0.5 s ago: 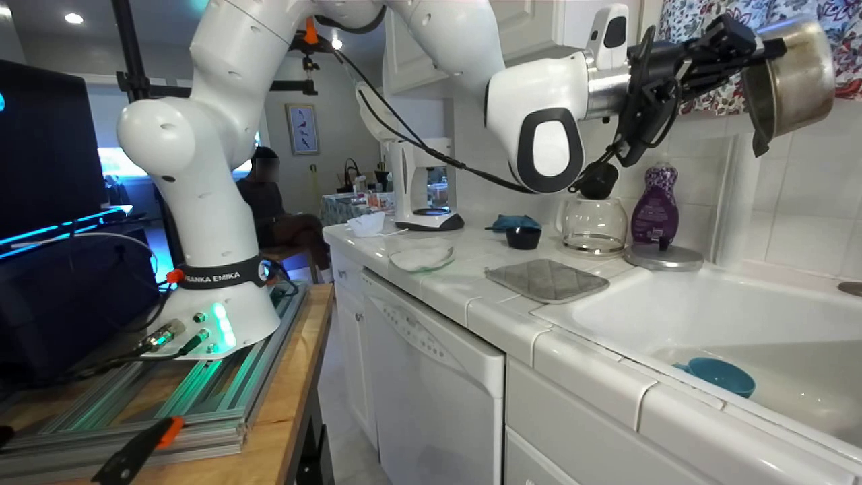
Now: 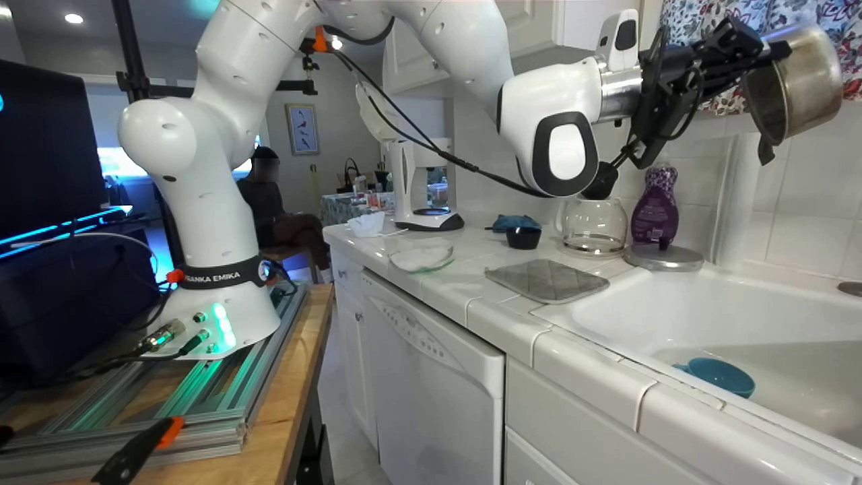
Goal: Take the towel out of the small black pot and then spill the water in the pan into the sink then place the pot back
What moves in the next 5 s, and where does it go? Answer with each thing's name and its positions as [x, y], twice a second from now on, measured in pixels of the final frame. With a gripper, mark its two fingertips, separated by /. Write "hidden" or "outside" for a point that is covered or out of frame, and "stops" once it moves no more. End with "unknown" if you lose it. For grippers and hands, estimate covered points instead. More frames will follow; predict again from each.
steel pan: [793, 84] [793, 76] [792, 69] [730, 108] [628, 177] [526, 246] [535, 220] [544, 194] [528, 204] [528, 237] [510, 259]
gray square pot holder: [545, 280] [545, 280] [545, 280] [541, 281] [532, 281] [524, 281] stops
gripper: [783, 51]/[780, 54] [784, 79]/[781, 81] [786, 53]/[782, 55] [742, 78]/[739, 79] [600, 209]/[598, 208] [512, 269]/[512, 268] [513, 246]/[513, 244] [522, 220]/[522, 217] [512, 208]/[513, 206] [515, 249]/[515, 247] [498, 268]/[498, 266]

